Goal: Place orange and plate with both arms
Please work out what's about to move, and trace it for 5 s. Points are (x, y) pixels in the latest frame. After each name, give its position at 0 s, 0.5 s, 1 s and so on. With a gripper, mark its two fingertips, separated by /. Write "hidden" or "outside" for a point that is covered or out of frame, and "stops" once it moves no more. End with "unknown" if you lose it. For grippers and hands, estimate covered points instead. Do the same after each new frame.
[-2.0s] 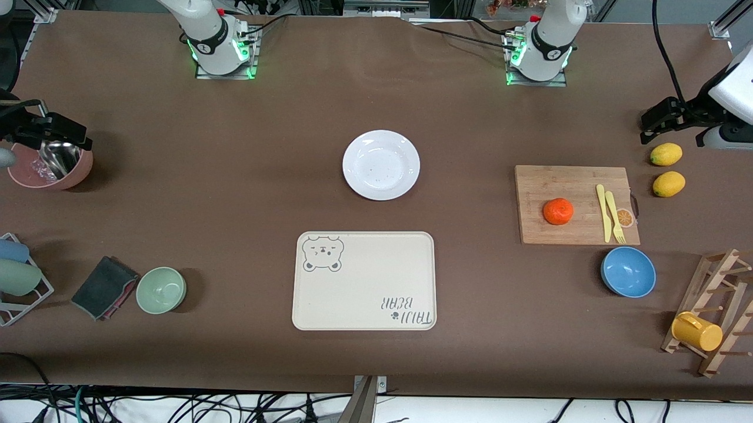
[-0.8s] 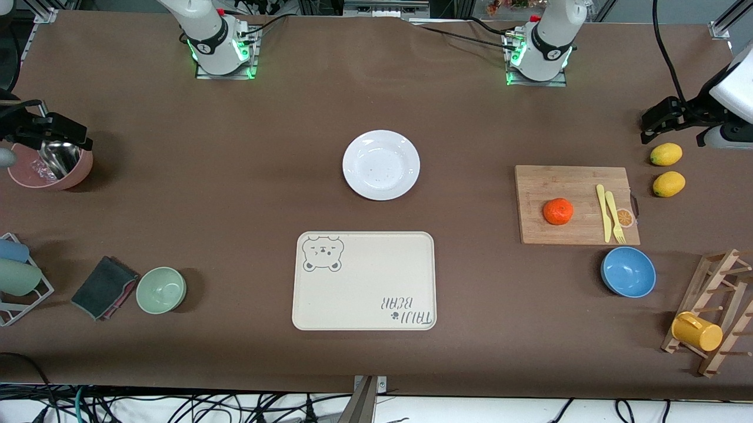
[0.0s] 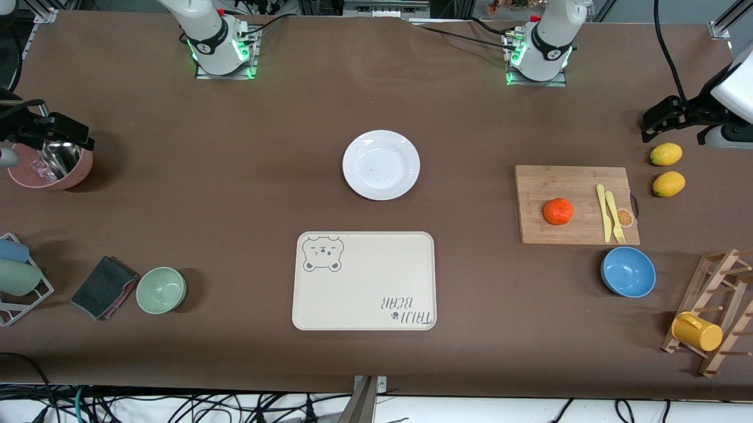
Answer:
robot's left gripper: (646, 137)/(697, 140) (645, 137)/(696, 139) (645, 137)/(696, 139) (645, 137)/(696, 139) (645, 137)/(696, 139) (644, 138)/(695, 141) (624, 173)/(668, 174) (588, 210)/(625, 212) (565, 215)/(597, 215) (546, 217)/(576, 216) (544, 216)/(571, 215)

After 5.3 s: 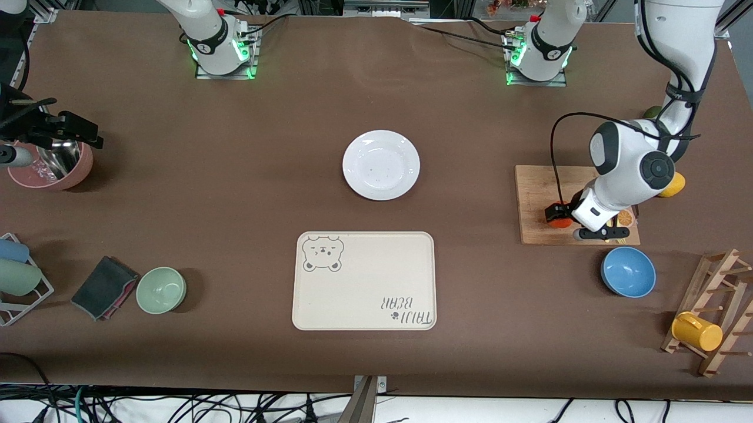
orange: (561, 215) (522, 208) (457, 180) (407, 160) hidden hidden (384, 168) stops
robot's left gripper: (548, 219)/(572, 219) (507, 211)/(532, 215) (432, 181)/(457, 183) (398, 163)/(421, 163) (375, 152)/(398, 150) (372, 164)/(394, 161) (373, 171)/(402, 167) (411, 198)/(441, 187) (514, 210)/(539, 189) (598, 197)/(629, 179) (627, 164)/(668, 154)
robot's right gripper: (53, 145)/(99, 144) (53, 145)/(99, 144) (53, 145)/(99, 144) (54, 144)/(99, 143) (55, 142)/(101, 141) (76, 151)/(121, 148) (138, 173)/(181, 164) (220, 186)/(254, 176) (295, 184)/(318, 181) (329, 181)/(346, 173) (337, 180)/(351, 170)

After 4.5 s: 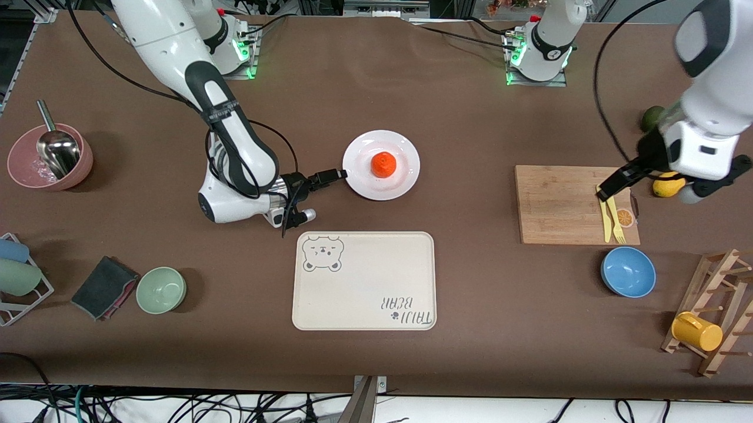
orange: (384, 165) (384, 165) (385, 164) (386, 164) (387, 163) (388, 164) (384, 203) (378, 250) (374, 295) (382, 293) (382, 294)
white plate: (381, 165) (381, 165) (382, 164) (384, 164) (385, 163) (386, 162) (381, 200) (376, 247) (372, 291) (380, 290) (380, 290)
robot's left gripper: (599, 197)/(630, 179) (627, 164)/(668, 153) (624, 148)/(666, 138) (634, 147)/(678, 141) (644, 145)/(690, 144) stops
robot's right gripper: (329, 181)/(346, 173) (337, 180)/(351, 170) (346, 177)/(355, 170) (352, 172)/(355, 169) (355, 169)/(358, 166) (356, 168)/(357, 167) (346, 183)/(346, 182) (330, 227)/(331, 227) (343, 275)/(343, 275) (346, 272)/(352, 273) (311, 272)/(332, 265)

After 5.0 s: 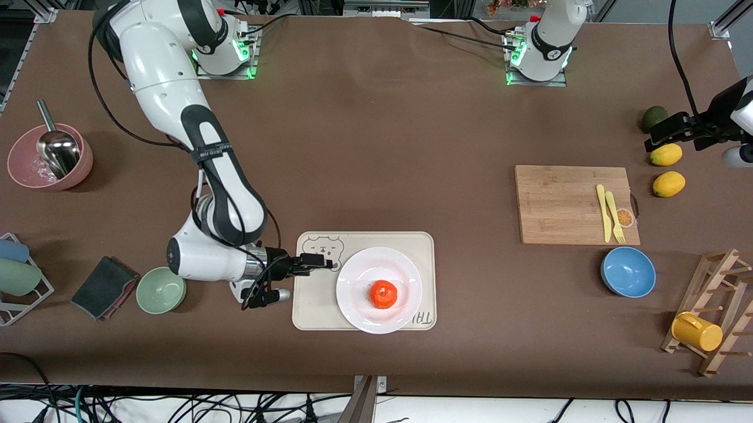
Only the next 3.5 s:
robot's right gripper: (308, 272)/(330, 264) (251, 265)/(283, 249) (140, 238)/(183, 226) (63, 178)/(113, 173) (66, 152)/(111, 153) (75, 151)/(121, 149) (86, 149)/(131, 147) (76, 149)/(117, 149)

